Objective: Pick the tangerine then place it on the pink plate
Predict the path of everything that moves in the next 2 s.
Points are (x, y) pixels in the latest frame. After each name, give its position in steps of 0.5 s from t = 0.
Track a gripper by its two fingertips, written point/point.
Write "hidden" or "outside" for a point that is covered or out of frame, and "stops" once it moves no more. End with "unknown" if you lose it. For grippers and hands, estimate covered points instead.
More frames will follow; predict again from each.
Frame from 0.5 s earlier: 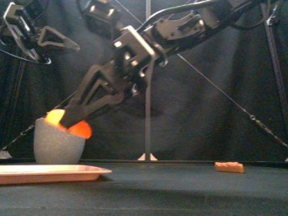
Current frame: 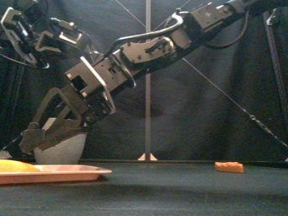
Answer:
left gripper: (77, 53)/(76, 55) (77, 55)/(75, 57) (76, 58)/(74, 60) (75, 59)/(73, 61) (74, 60)/(73, 62)
right gripper: (23, 150)/(37, 150) (84, 84)/(89, 93) (142, 56)/(141, 69) (165, 50)/(161, 64) (174, 49)/(168, 63)

